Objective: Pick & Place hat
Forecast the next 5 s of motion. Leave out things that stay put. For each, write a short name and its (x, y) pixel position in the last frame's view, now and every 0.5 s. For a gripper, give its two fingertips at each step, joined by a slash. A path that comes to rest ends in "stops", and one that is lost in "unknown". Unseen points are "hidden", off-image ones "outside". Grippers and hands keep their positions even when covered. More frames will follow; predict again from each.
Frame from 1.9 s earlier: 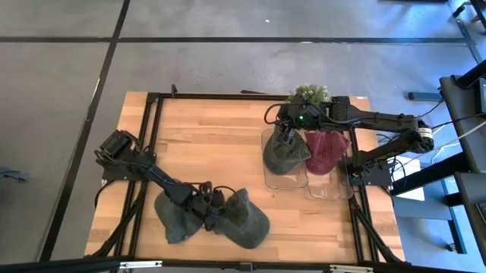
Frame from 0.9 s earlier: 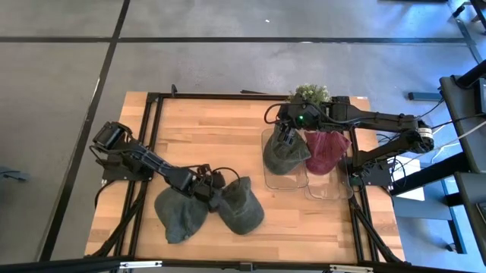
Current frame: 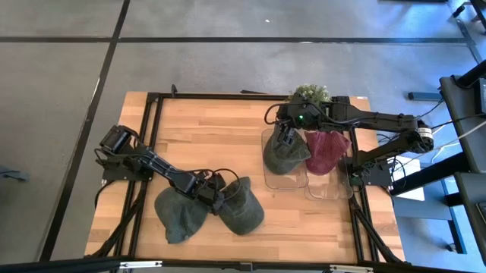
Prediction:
dark gray-green baseball cap: (240, 206) (240, 203) (242, 202) (245, 196) (247, 192) (248, 189) (247, 185) (245, 171) (248, 159) (271, 149) (290, 149)
robot's left gripper: (219, 189)/(223, 197) (221, 189)/(222, 191) (225, 185)/(225, 185) (239, 173)/(239, 173) (242, 171)/(242, 171) (242, 169)/(242, 169) (242, 168)/(243, 169) (242, 167)/(243, 171) (232, 155)/(234, 162) (230, 153)/(232, 160) (228, 149)/(230, 155)
robot's right gripper: (273, 122)/(276, 114) (272, 123)/(275, 115) (267, 143)/(267, 135) (252, 164)/(250, 157) (247, 175)/(245, 169) (247, 173)/(245, 167) (246, 171)/(246, 170) (246, 171)/(246, 170) (246, 148)/(246, 147) (278, 135)/(278, 133) (295, 141)/(295, 139)

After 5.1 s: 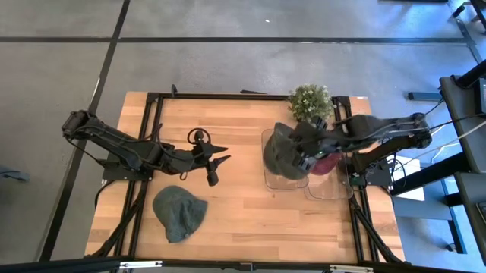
dark gray-green baseball cap: (179, 213) (179, 213) (179, 213) (179, 213) (179, 213) (179, 213) (180, 215) (186, 216) (192, 212) (203, 200) (220, 182)
robot's left gripper: (228, 149)/(231, 155) (228, 147)/(231, 153) (228, 148)/(230, 154) (197, 179)/(199, 184) (173, 187)/(176, 192) (196, 198)/(195, 204) (194, 205)/(191, 210) (202, 204)/(200, 209) (204, 203)/(204, 204) (215, 179)/(215, 179) (227, 155)/(227, 155)
robot's right gripper: (291, 145)/(292, 144) (289, 148)/(290, 146) (294, 142)/(300, 135) (277, 130)/(284, 121) (272, 137)/(278, 128) (271, 138)/(277, 129) (271, 138)/(276, 129) (271, 138)/(277, 129) (270, 142)/(276, 133) (268, 150)/(273, 141) (264, 150)/(268, 141)

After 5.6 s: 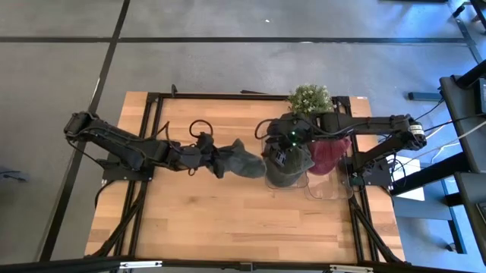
dark gray-green baseball cap: (240, 161) (242, 159) (243, 156) (245, 154) (245, 153) (262, 150) (277, 155) (284, 165) (287, 167) (288, 164) (288, 163)
robot's left gripper: (233, 152)/(233, 152) (237, 149)/(237, 149) (235, 146)/(235, 146) (233, 144)/(233, 144) (233, 143)/(233, 143) (233, 140)/(234, 144) (226, 137)/(230, 143) (222, 133)/(226, 139) (222, 134)/(226, 140) (222, 132)/(226, 138) (223, 128)/(227, 133)
robot's right gripper: (261, 155)/(265, 143) (264, 169)/(266, 156) (265, 164)/(266, 158) (260, 161)/(261, 156) (260, 156)/(260, 155) (263, 150)/(263, 148) (291, 147)/(291, 146) (295, 165)/(295, 164) (298, 162)/(299, 160) (299, 158)/(299, 156) (301, 156)/(302, 155)

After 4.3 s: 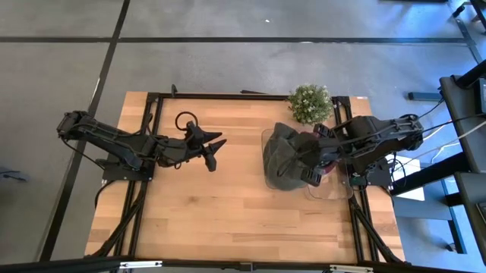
robot's left gripper: (222, 134)/(226, 140) (222, 129)/(226, 135) (223, 127)/(227, 132) (222, 128)/(226, 133) (222, 128)/(226, 133) (223, 131)/(227, 136) (219, 132)/(223, 137) (216, 135)/(221, 140) (216, 136)/(221, 141) (216, 137)/(220, 142) (204, 142)/(207, 148)
robot's right gripper: (299, 160)/(300, 159) (299, 157)/(300, 156) (301, 158)/(302, 157) (300, 168)/(300, 166) (294, 167)/(295, 166) (300, 165)/(302, 163) (296, 154)/(301, 148) (259, 154)/(261, 144) (275, 162)/(277, 153) (273, 160)/(275, 151) (298, 164)/(298, 153)

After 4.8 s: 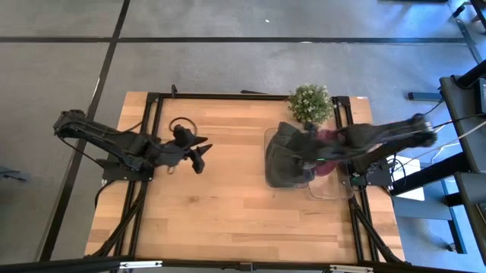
robot's left gripper: (209, 139)/(213, 145) (199, 139)/(202, 144) (198, 146)/(199, 151) (188, 138)/(189, 143) stops
robot's right gripper: (282, 156)/(285, 147) (311, 169)/(308, 159) (315, 174)/(310, 164) (319, 176)/(314, 167) (316, 178)/(311, 169) (309, 174)/(306, 164) stops

